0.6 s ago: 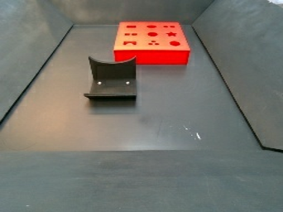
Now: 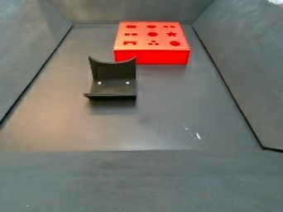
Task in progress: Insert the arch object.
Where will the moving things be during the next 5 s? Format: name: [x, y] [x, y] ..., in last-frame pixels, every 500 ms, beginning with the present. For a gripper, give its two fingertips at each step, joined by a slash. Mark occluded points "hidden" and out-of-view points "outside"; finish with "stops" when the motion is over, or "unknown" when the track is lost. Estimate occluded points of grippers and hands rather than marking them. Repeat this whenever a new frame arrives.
blue-gray arch peg: hidden hidden [131, 8] [130, 13] [127, 16] [122, 18] [119, 19] [123, 22] [127, 24] stops
robot gripper: outside outside outside [132, 9]/[132, 7] [128, 14]/[128, 12] [123, 16]/[123, 14] [119, 18]/[119, 16] [122, 21]/[123, 19] [127, 22]/[127, 20] stops

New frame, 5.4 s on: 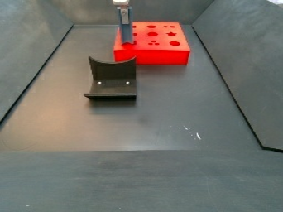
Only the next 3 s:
blue-gray arch peg: [126, 25] [127, 25] [127, 25] [128, 25] [128, 25] [129, 29] [130, 41]
robot gripper: [125, 23]/[126, 21] [127, 24]/[127, 22] [127, 24]/[127, 22] [127, 24]/[128, 22] [127, 24]/[128, 22] [129, 28]/[129, 26] [129, 39]/[129, 37]

